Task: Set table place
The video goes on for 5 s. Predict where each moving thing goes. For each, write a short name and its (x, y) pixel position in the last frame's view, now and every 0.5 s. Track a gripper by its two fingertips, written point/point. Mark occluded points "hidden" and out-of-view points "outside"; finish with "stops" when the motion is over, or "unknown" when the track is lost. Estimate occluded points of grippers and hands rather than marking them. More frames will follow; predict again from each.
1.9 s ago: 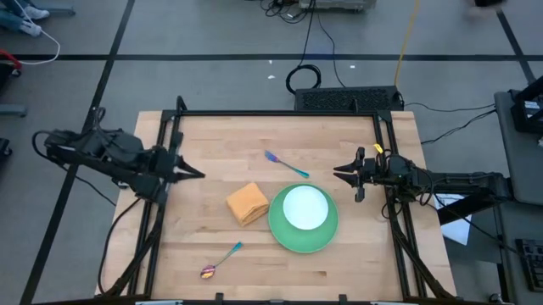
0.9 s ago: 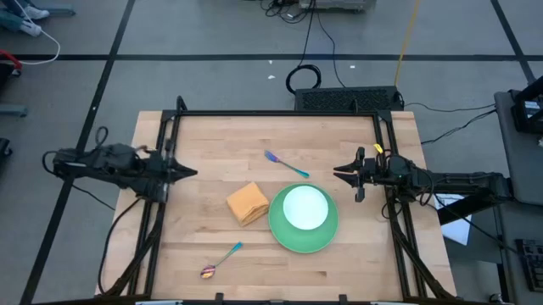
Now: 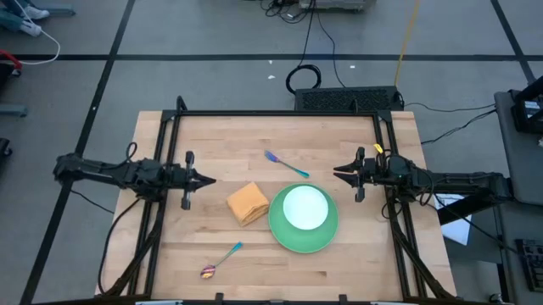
robot's right gripper: (334, 172)/(334, 169) (334, 172)/(334, 169) (334, 172)/(334, 169) (334, 172)/(334, 168) (337, 158)/(338, 154) (329, 150)/(331, 144) (315, 144)/(317, 139) (304, 146)/(306, 141) (294, 149)/(296, 146) (285, 152)/(287, 149) (282, 157)/(286, 151)

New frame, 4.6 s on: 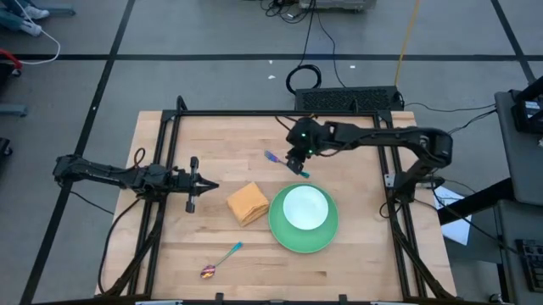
robot's right gripper: (285, 155)/(287, 152) (281, 158)/(285, 151) (283, 159)/(288, 153) (281, 157)/(286, 150) (276, 154)/(281, 147) (274, 162)/(279, 155) (278, 164)/(282, 156) (279, 164)/(283, 157) (280, 167)/(284, 159) (281, 163)/(281, 162) (273, 160)/(273, 160)

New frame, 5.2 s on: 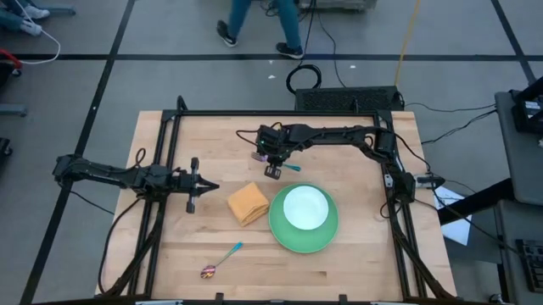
iridescent fork: (275, 162) (277, 161) (283, 159) (294, 162) (298, 165) (309, 169) (322, 170) (328, 171) (340, 174) (352, 179) (354, 189)
robot's right gripper: (271, 159)/(271, 159) (272, 159)/(272, 159) (278, 157)/(278, 157) (289, 160)/(289, 159) (289, 161)/(289, 161) (303, 169)/(303, 169) (318, 166)/(318, 166) (323, 168)/(323, 168) (334, 170)/(334, 170) (348, 174)/(348, 174) (353, 187)/(353, 187)

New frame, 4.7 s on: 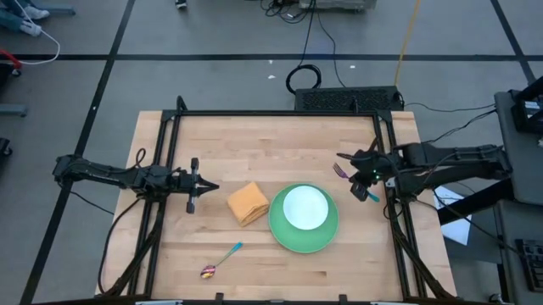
iridescent fork: (355, 182) (354, 193) (354, 204) (354, 214) (352, 220) stops
robot's right gripper: (350, 179)/(350, 179) (354, 191)/(354, 191) (353, 202)/(353, 202) (350, 209)/(350, 209) (348, 214)/(348, 214) (353, 218)/(353, 218) stops

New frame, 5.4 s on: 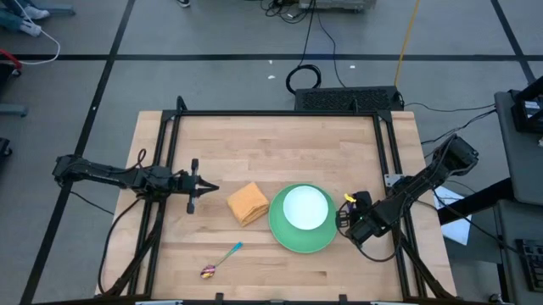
robot's right gripper: (351, 215)/(352, 215) (350, 216)/(352, 215) (349, 216)/(353, 216) (349, 216)/(354, 215) (351, 216)/(357, 215) (350, 214)/(354, 213) (347, 212)/(347, 212) (337, 212)/(337, 212) (334, 213)/(334, 213) (327, 197)/(327, 197) (344, 188)/(344, 188)

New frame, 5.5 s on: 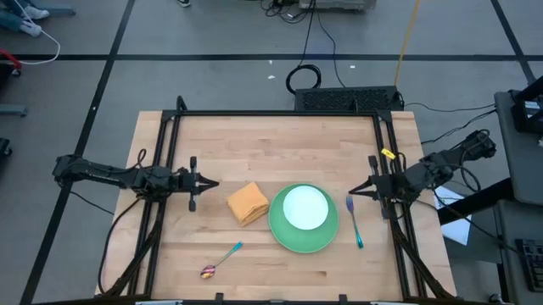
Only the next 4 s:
robot's right gripper: (350, 191)/(350, 191) (368, 186)/(368, 186) (372, 183)/(372, 183) (367, 185)/(367, 185) (361, 202)/(361, 202) (347, 183)/(347, 183) (336, 172)/(336, 172) (345, 167)/(345, 167) (354, 166)/(354, 166)

